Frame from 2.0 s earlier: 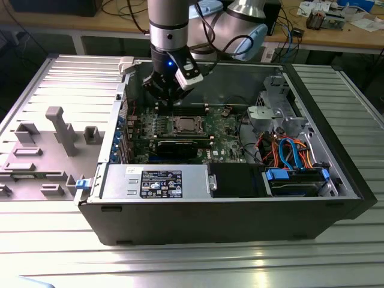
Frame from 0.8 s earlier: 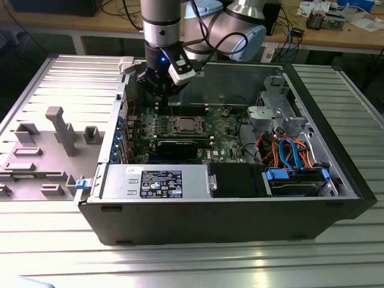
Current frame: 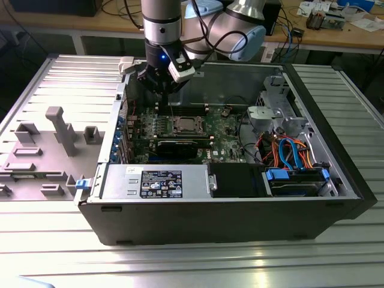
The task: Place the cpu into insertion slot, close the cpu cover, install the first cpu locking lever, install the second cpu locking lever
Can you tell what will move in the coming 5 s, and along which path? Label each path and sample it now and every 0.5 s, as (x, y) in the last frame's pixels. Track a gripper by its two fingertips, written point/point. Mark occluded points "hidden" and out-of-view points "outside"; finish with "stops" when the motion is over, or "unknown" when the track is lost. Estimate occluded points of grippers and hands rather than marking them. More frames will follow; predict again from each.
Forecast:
gripper: (164, 109)/(164, 109) (164, 109)/(164, 109) (166, 108)/(166, 108) (168, 108)/(167, 108) (169, 109)/(169, 109) (170, 109)/(170, 109) (173, 109)/(173, 109) stops

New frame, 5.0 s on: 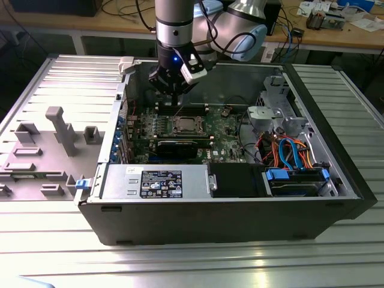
gripper: (174, 110)/(173, 110) (174, 110)/(173, 110) (174, 110)/(173, 110) (174, 109)/(173, 109) (174, 108)/(174, 109) (175, 109)/(175, 109) (177, 110)/(177, 110) (178, 110)/(178, 110) (182, 110)/(182, 110) stops

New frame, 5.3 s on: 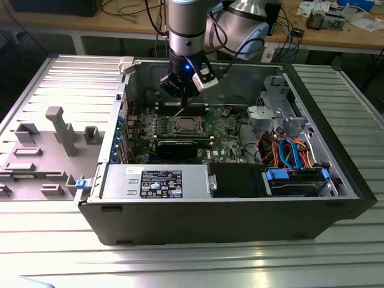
gripper: (183, 111)/(183, 111) (184, 111)/(184, 111) (186, 111)/(185, 111) (187, 112)/(187, 112) (188, 113)/(187, 113) (189, 115)/(189, 115) (190, 116)/(190, 116) (191, 117)/(191, 117) stops

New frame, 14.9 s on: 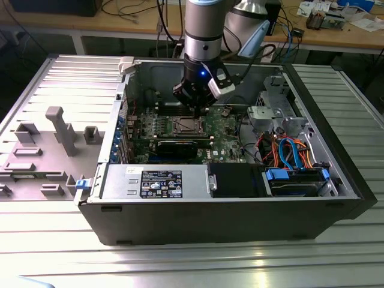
gripper: (196, 123)/(195, 123) (196, 125)/(195, 125) (196, 127)/(196, 127) (196, 127)/(196, 127) (196, 127)/(196, 127) (196, 128)/(196, 128) (196, 129)/(195, 129) (193, 130)/(193, 130) (191, 132)/(191, 132) (189, 133)/(188, 133) (187, 133)/(187, 133)

